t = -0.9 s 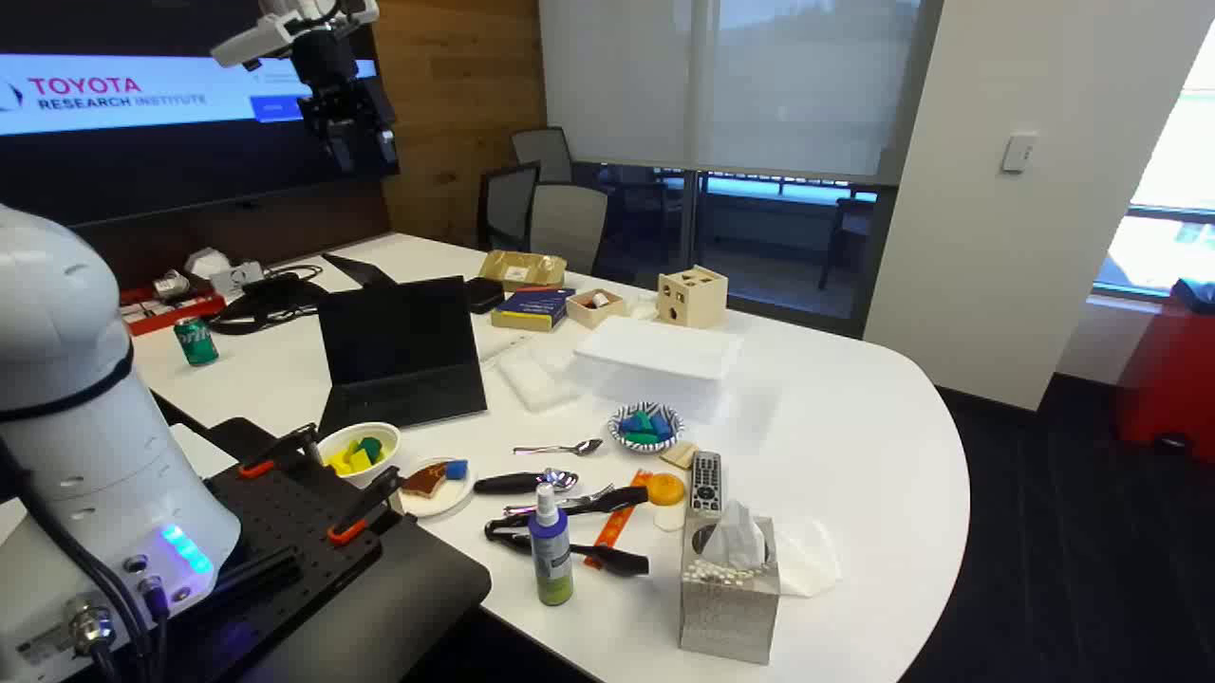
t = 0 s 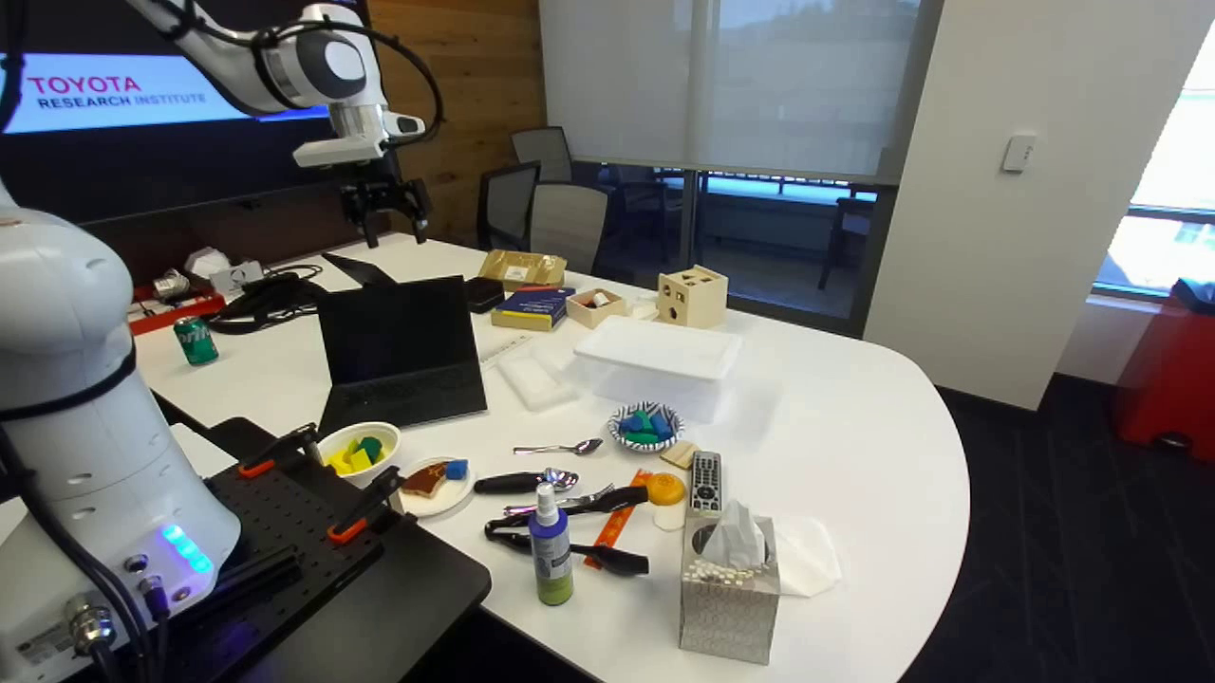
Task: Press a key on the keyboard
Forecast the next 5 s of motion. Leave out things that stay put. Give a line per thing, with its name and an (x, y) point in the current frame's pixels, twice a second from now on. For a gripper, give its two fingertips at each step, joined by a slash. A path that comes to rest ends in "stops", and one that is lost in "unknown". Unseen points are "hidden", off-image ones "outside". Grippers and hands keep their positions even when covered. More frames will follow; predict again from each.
gripper: (421, 241)/(376, 245) (437, 288)/(396, 292) (444, 314)/(421, 316) (443, 335)/(443, 335) (451, 352)/(451, 352) (458, 360)/(458, 360) (459, 369)/(458, 369) (459, 369)/(458, 369) (464, 362)/(463, 362) (476, 340)/(463, 340) (471, 317)/(437, 315)

